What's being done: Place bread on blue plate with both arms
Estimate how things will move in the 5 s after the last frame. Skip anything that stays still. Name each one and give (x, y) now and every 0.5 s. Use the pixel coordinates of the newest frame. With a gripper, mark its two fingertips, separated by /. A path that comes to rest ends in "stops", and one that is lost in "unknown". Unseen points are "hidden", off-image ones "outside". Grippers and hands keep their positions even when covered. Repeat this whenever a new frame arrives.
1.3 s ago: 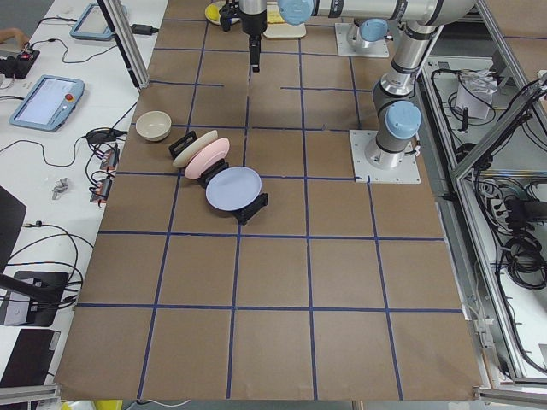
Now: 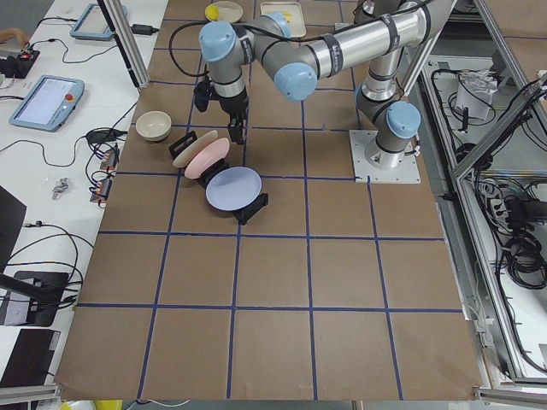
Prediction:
blue plate: (233, 189) (233, 189) (233, 189) (233, 189) hidden hidden hidden hidden (257, 114) (252, 96) (247, 79)
yellow bread: (276, 17) (276, 17) (276, 17) (276, 17) (276, 17) (276, 17) (276, 16) (277, 15) (277, 12) (276, 7) (275, 2)
left gripper: (238, 144)/(241, 141) (230, 169)/(234, 165) (222, 193)/(226, 189) (215, 214)/(220, 210) (215, 212)/(219, 208) (215, 209)/(218, 206) (224, 185)/(226, 183) (235, 156)/(237, 153) (239, 132)/(241, 129) (237, 112)/(239, 110) (235, 93)/(237, 91)

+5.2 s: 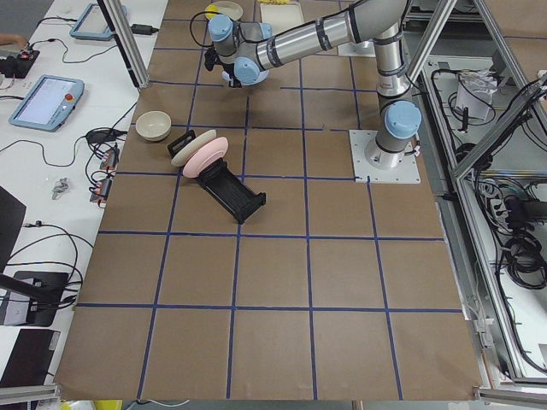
blue plate: (245, 72) (250, 80) stops
yellow bread: (275, 0) hidden hidden (269, 7) (262, 36) (255, 64) (250, 86) stops
left gripper: (234, 85)/(236, 83) (239, 92)/(240, 89) (240, 95)/(242, 91) (242, 96)/(243, 91) (246, 88)/(247, 84) (251, 80)/(251, 76) (255, 74)/(255, 71) (255, 73)/(255, 69) (255, 71)/(255, 68) stops
right gripper: outside outside outside (268, 11)/(268, 6) (261, 37)/(261, 33) (254, 64)/(254, 59) (248, 83)/(247, 78) (244, 74)/(244, 70) (249, 59)/(248, 55) (253, 46)/(253, 43) (253, 44)/(253, 40)

